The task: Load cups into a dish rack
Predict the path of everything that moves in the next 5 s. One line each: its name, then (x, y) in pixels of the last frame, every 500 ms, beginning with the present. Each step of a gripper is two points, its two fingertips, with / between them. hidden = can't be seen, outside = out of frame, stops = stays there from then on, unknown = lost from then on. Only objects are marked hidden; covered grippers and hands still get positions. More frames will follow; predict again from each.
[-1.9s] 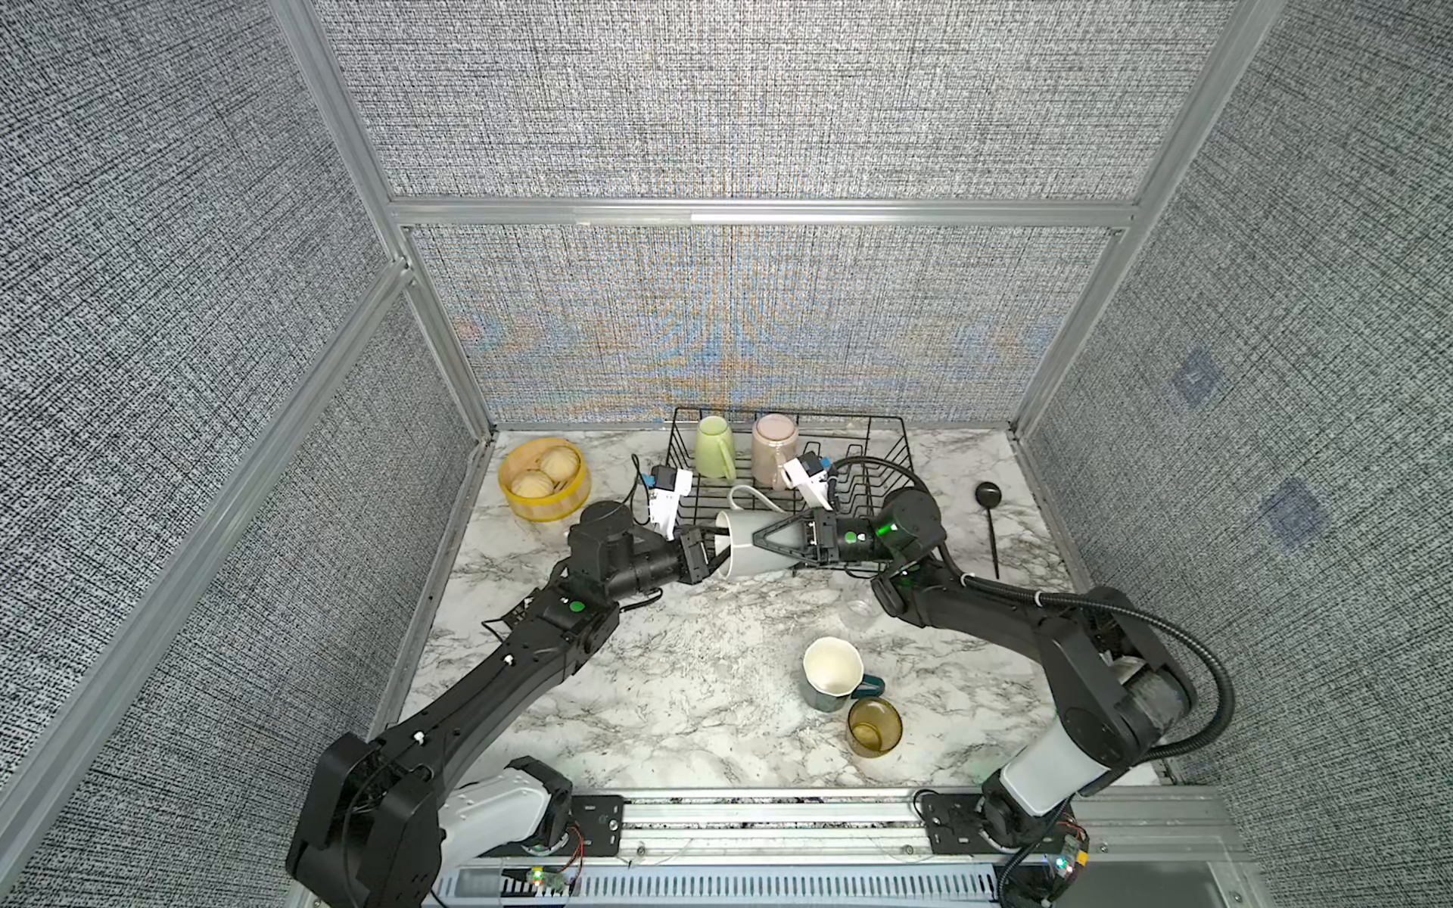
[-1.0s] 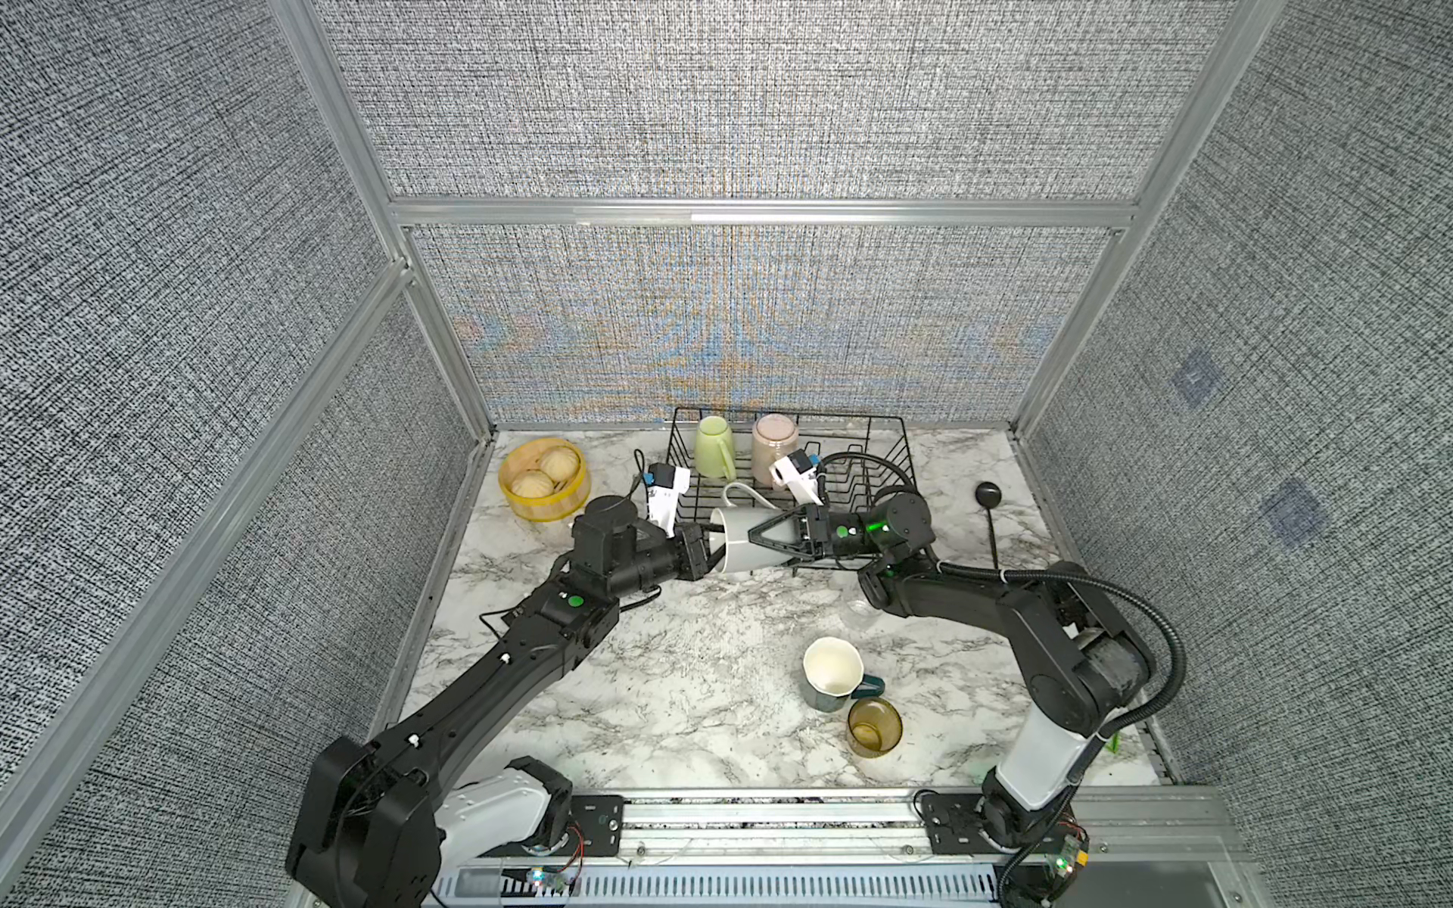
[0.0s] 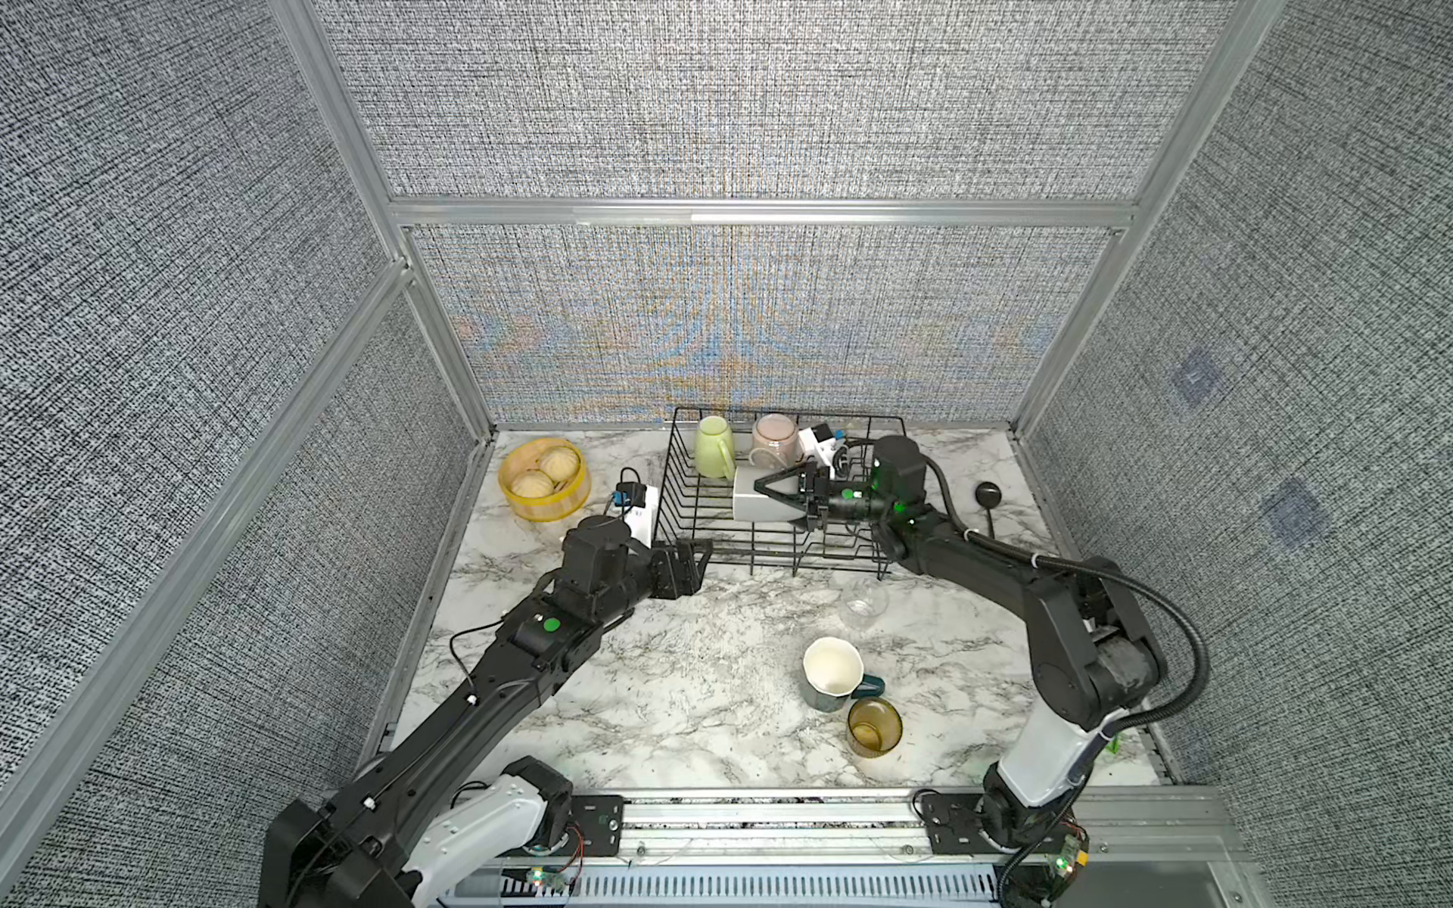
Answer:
gray mug: (767, 493) (750, 491) (732, 490) (721, 489) (719, 485) stops
left gripper: (711, 543)/(706, 558) (661, 569)/(664, 588) (633, 581)/(640, 602) (630, 580)/(637, 602) (632, 579)/(638, 602) (633, 579)/(639, 602) (633, 579)/(640, 602) (635, 579)/(642, 602) (639, 578)/(646, 601) (651, 575)/(656, 598) (691, 588)/(688, 609)
right gripper: (754, 484)/(761, 499) (734, 494)/(748, 510) (715, 499)/(733, 516) (705, 498)/(724, 518) (703, 494)/(723, 515) (701, 493)/(721, 514) (703, 489)/(723, 509) (714, 477)/(733, 498) (718, 477)/(735, 498) (739, 471)/(753, 494) (831, 528)/(840, 556)

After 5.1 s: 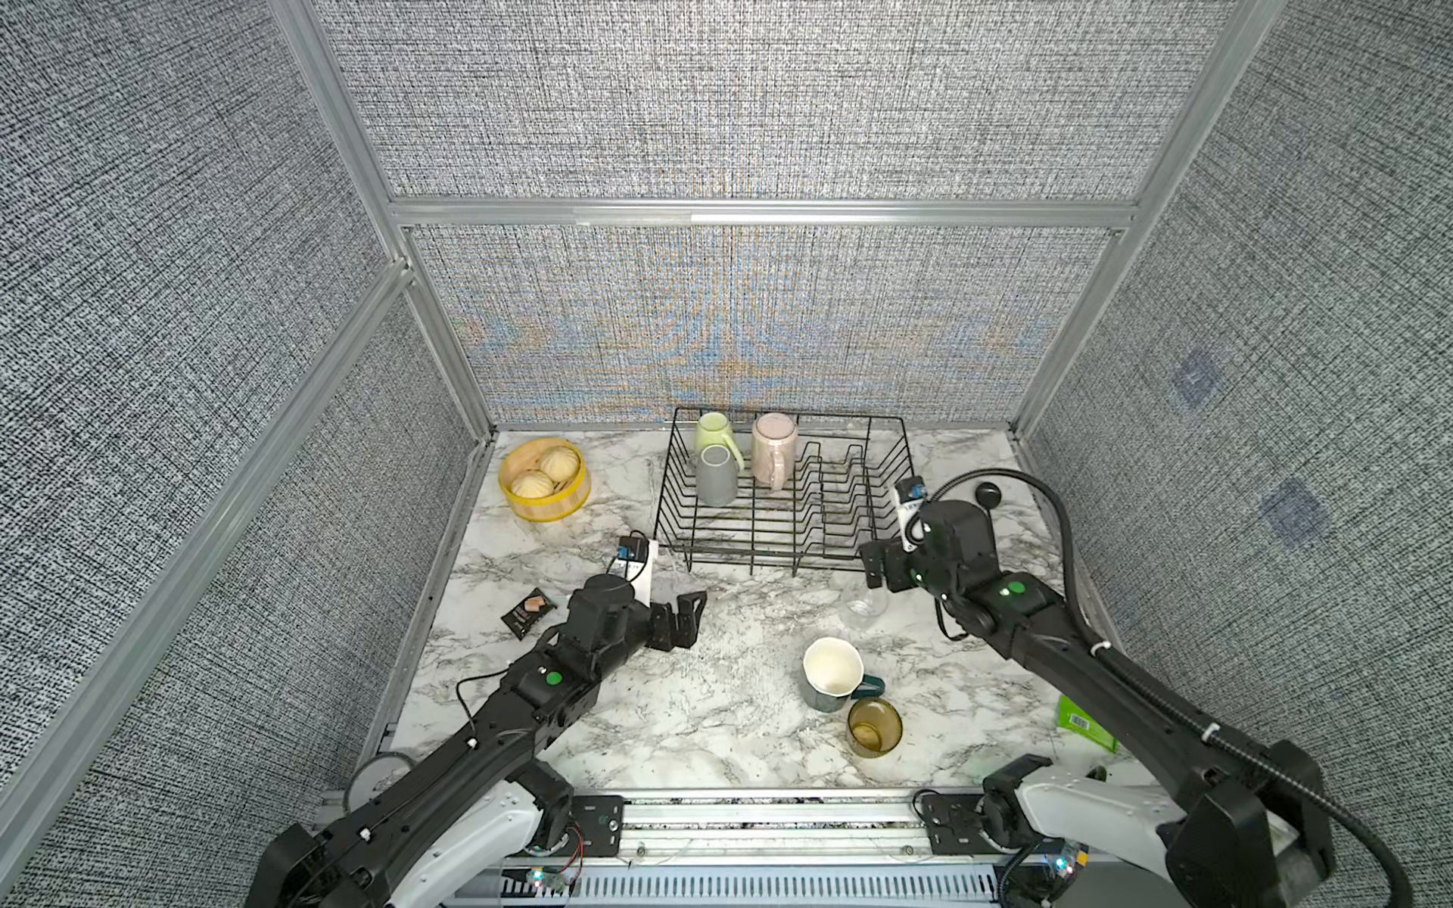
teal mug with white interior: (835, 674) (835, 674) (835, 674) (833, 674) (827, 670) (814, 659) (779, 636) (738, 591) (744, 575) (759, 580) (775, 576)
left gripper: (704, 592)/(699, 613) (772, 646)/(763, 663) (820, 671)/(808, 687) (825, 657)/(813, 673) (812, 652)/(803, 664) (795, 651)/(786, 662) (760, 629)/(751, 640) (716, 580)/(708, 590) (722, 569)/(717, 578) (734, 574)/(731, 584) (744, 569)/(743, 580)
right gripper: (863, 549)/(869, 579) (907, 562)/(906, 590) (934, 570)/(929, 598) (934, 569)/(927, 598) (930, 567)/(923, 597) (923, 567)/(918, 597) (890, 570)/(895, 600) (822, 579)/(848, 610) (797, 588)/(795, 657) (805, 571)/(801, 640) (818, 545)/(802, 604)

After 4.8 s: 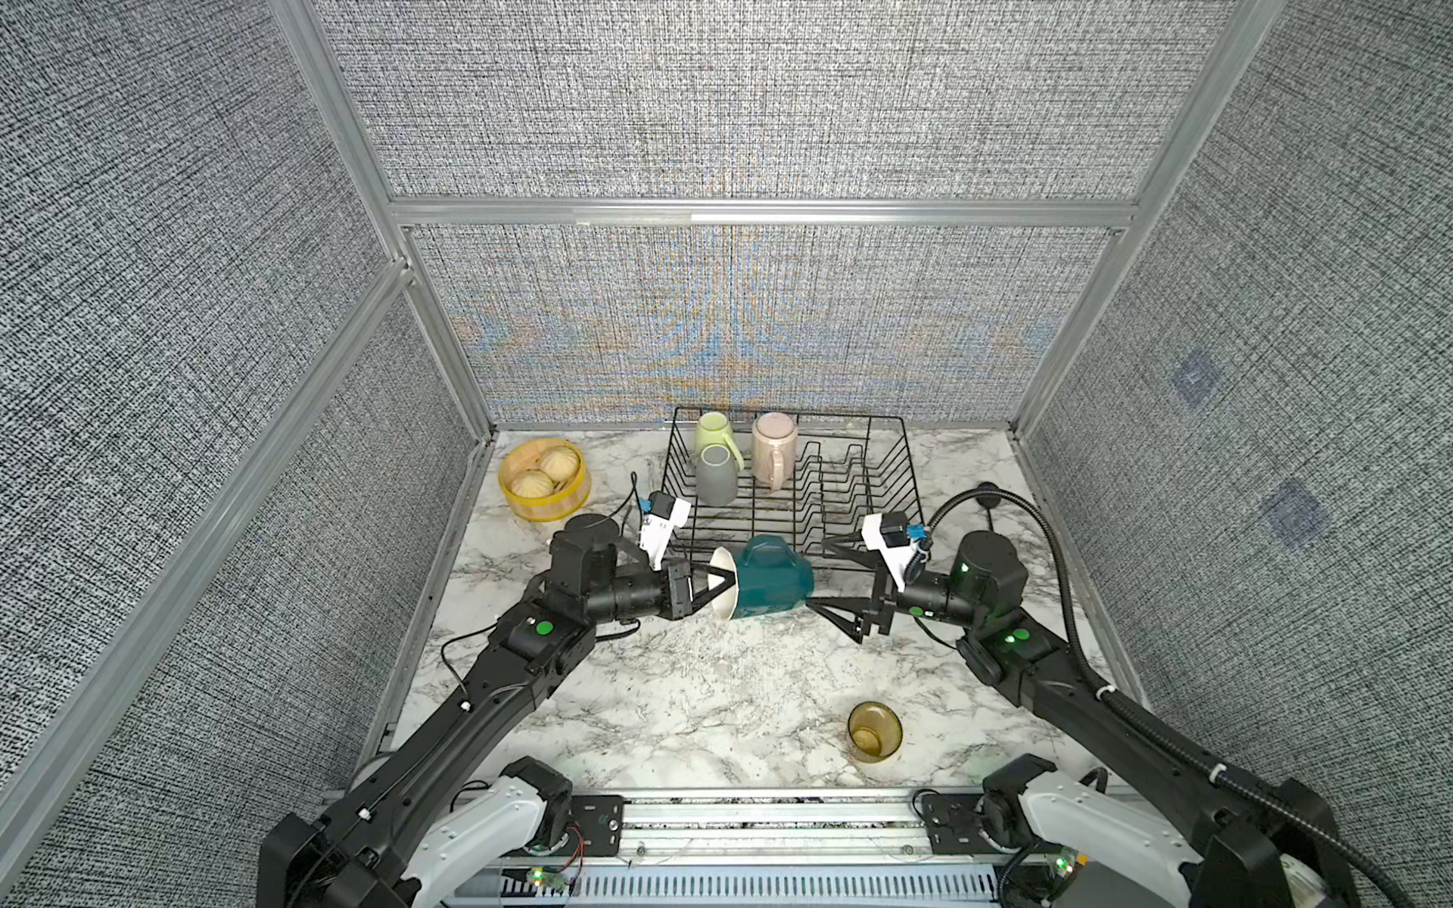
teal mug with white interior: (765, 579) (785, 571) (785, 567) (785, 559) (785, 540) (785, 521) (784, 504) stops
left gripper: (738, 572)/(736, 581) (751, 565)/(751, 579) (751, 560)/(751, 579) (750, 555)/(750, 577) (744, 552)/(743, 570) (738, 548)/(736, 562) (715, 547)/(711, 561) (650, 570)/(652, 591) (628, 582)/(634, 607) stops
right gripper: (824, 545)/(806, 602) (810, 544)/(796, 605) (805, 541)/(790, 594) (800, 537)/(786, 580) (795, 531)/(788, 551) (790, 525)/(791, 522) (781, 518)/(789, 498) (770, 518)/(783, 501) (762, 518)/(787, 509) (762, 521)/(793, 518) (763, 522)/(795, 520)

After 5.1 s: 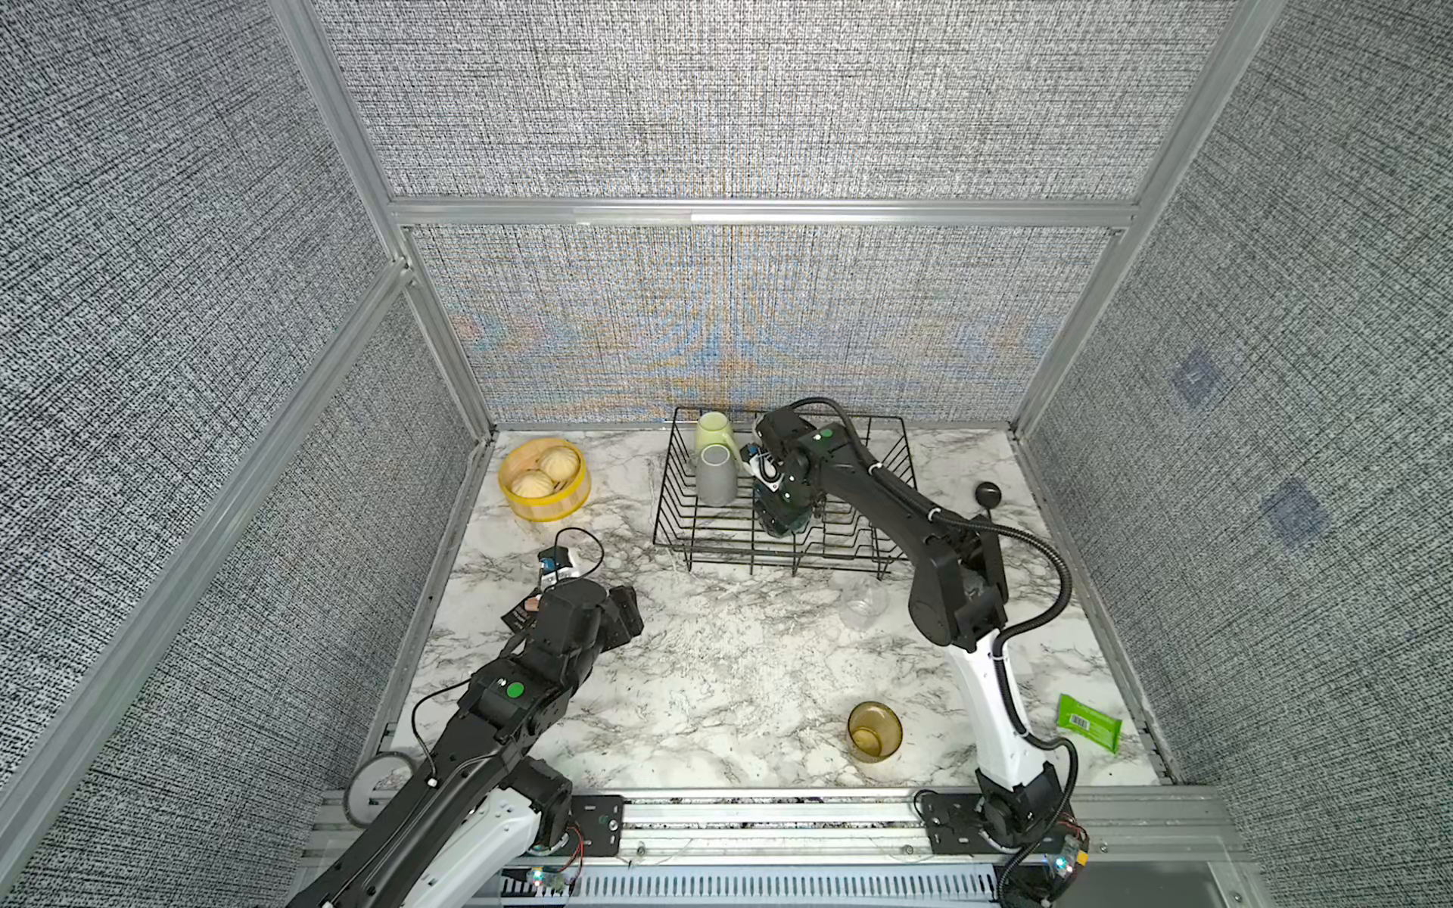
clear glass: (860, 608) (860, 608) (860, 608) (860, 608) (860, 608) (860, 608) (860, 608) (860, 608) (854, 609) (839, 610) (792, 567)
left gripper: (631, 588)/(638, 613) (636, 593)/(641, 618) (638, 596)/(643, 621) (638, 601)/(641, 624) (651, 596)/(651, 619) (685, 598)/(681, 616) (709, 598)/(705, 613) (703, 581)/(701, 600) (697, 572)/(694, 592) (691, 566)/(687, 585) (729, 565)/(726, 579)
right gripper: (763, 522)/(795, 520) (759, 514)/(791, 515) (757, 505)/(789, 513) (763, 491)/(788, 511) (781, 486)/(795, 514) (825, 529)/(840, 561) (872, 566)/(882, 592) (880, 598)/(888, 612) (866, 600)/(873, 609) (852, 603)/(859, 612) (813, 563)/(815, 570)

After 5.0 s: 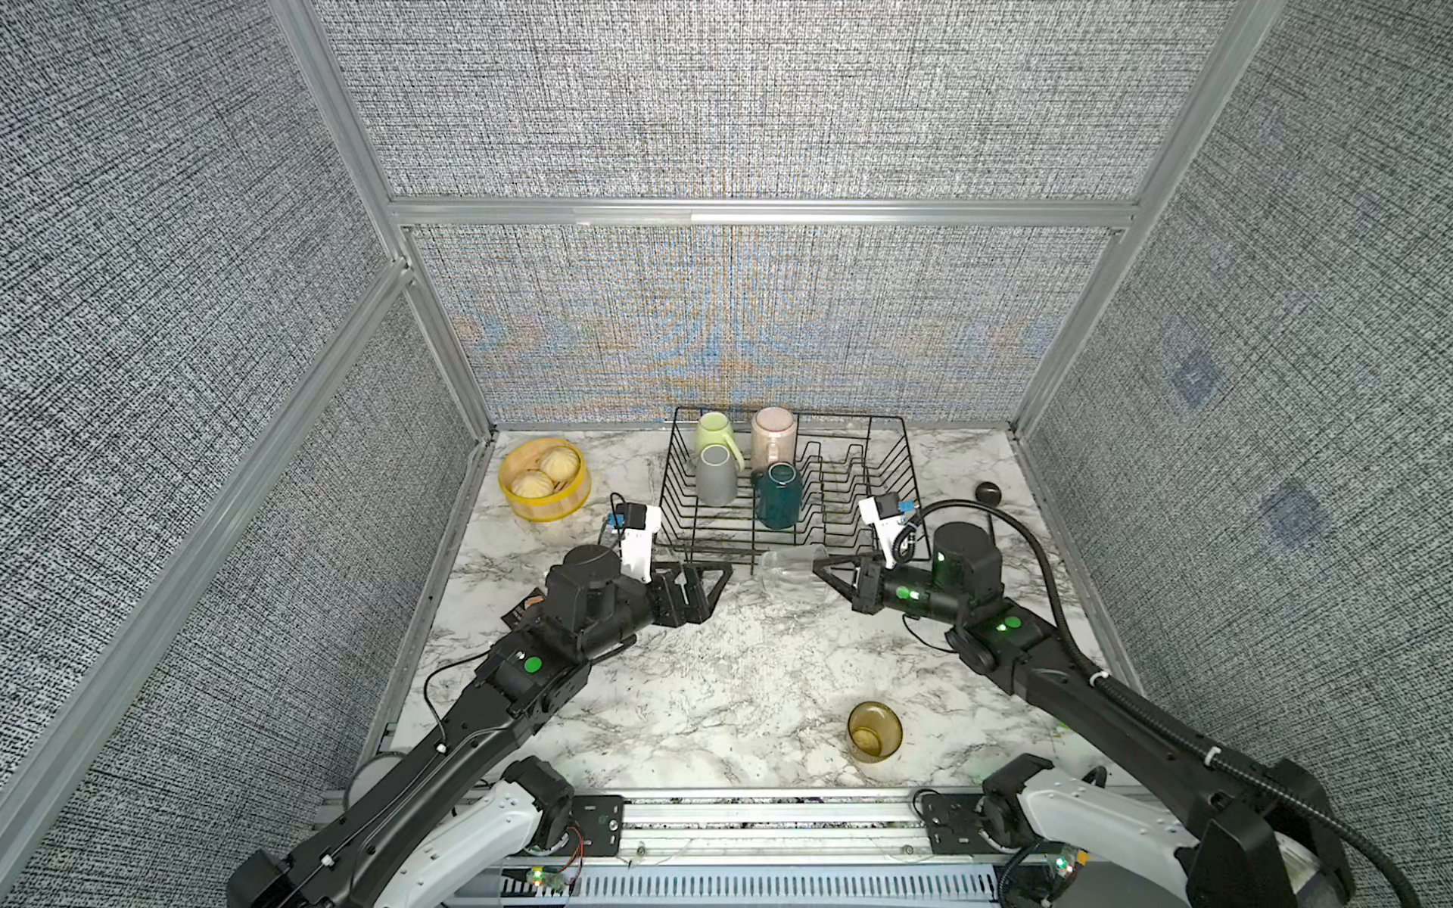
clear glass: (792, 567) (780, 537) (773, 535) (765, 538) (756, 529) (749, 533) (742, 540) (740, 543) (742, 540) (754, 536) (729, 524)
left gripper: (729, 565)/(726, 579) (743, 539)/(739, 553) (743, 541)/(738, 554) (740, 547)/(736, 561) (738, 556)/(733, 570) (745, 547)/(740, 558) (747, 533)/(742, 547) (751, 531)/(747, 545) (747, 531)/(742, 545) (745, 529)/(740, 545) (726, 520)/(722, 536)
right gripper: (813, 563)/(815, 570) (803, 543)/(803, 552) (796, 538)/(796, 547) (790, 536)/(790, 545) (776, 538)/(776, 547) (770, 540)/(770, 549) (763, 543)/(763, 552) (763, 545)/(763, 554) (765, 543)/(765, 552) (776, 533)/(779, 552) (788, 527)/(790, 540)

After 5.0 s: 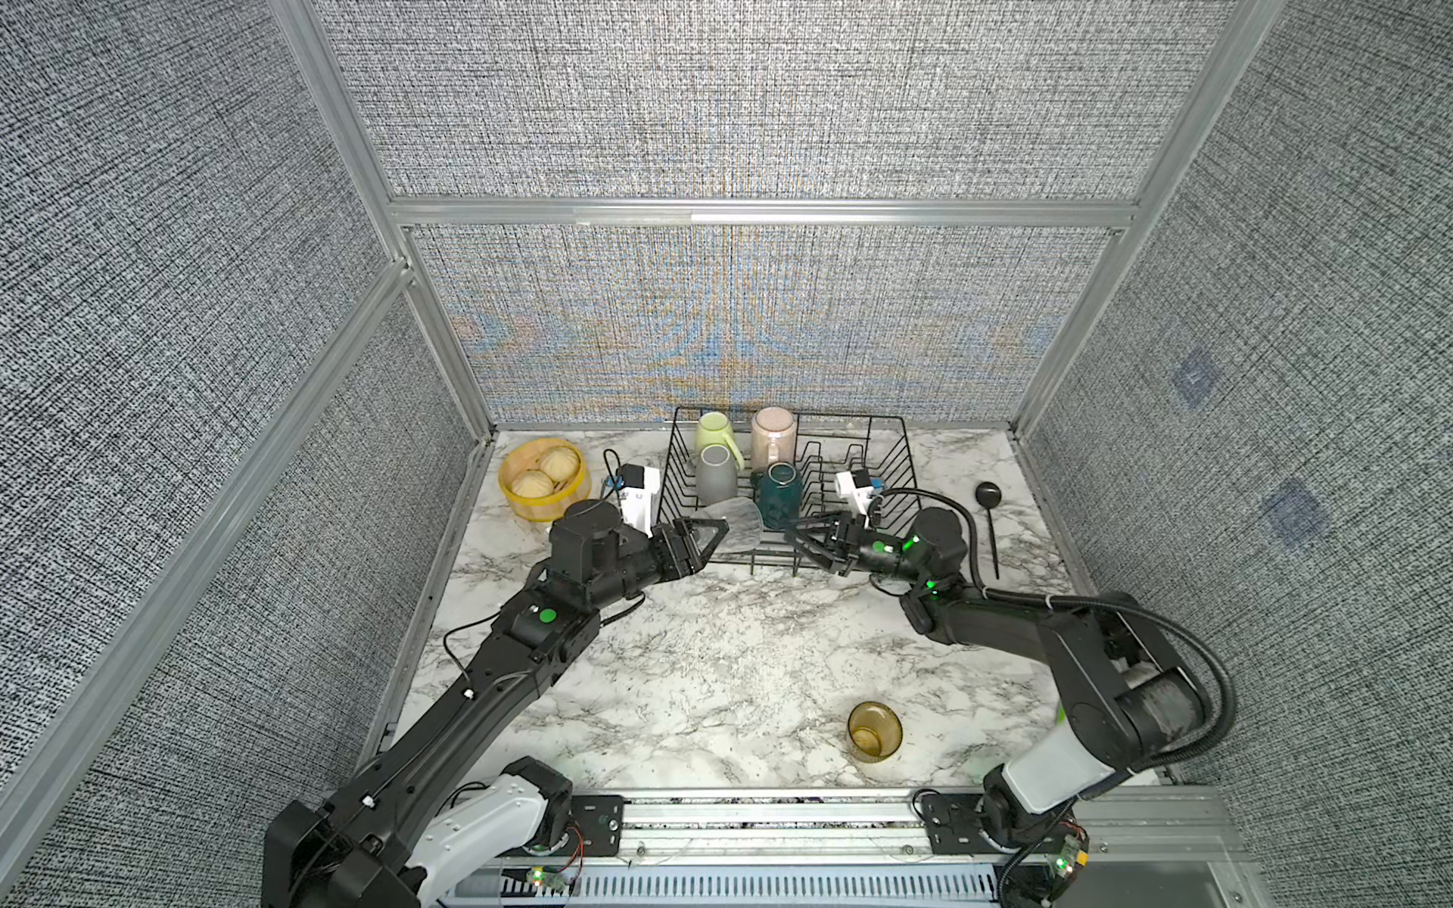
amber glass: (874, 729) (874, 729) (874, 729) (874, 729) (874, 729) (874, 729) (874, 729) (874, 729) (829, 702) (781, 624) (761, 575)
left gripper: (726, 520)/(722, 536) (717, 495)/(717, 518) (722, 493)/(720, 520) (726, 500)/(722, 527) (732, 501)/(727, 531) (726, 507)/(723, 538) (707, 525)/(706, 554) (690, 533)/(690, 563) (694, 541)/(692, 569) (738, 552)/(734, 575) (764, 556)/(759, 573)
right gripper: (788, 527)/(790, 540) (838, 527)/(845, 540) (856, 545)/(865, 565) (865, 545)/(874, 567) (866, 546)/(876, 569) (854, 574)/(869, 590) (853, 653)/(872, 661) (879, 724)/(888, 735) (843, 699)/(850, 711) (797, 622)/(800, 631) (777, 578)/(775, 587)

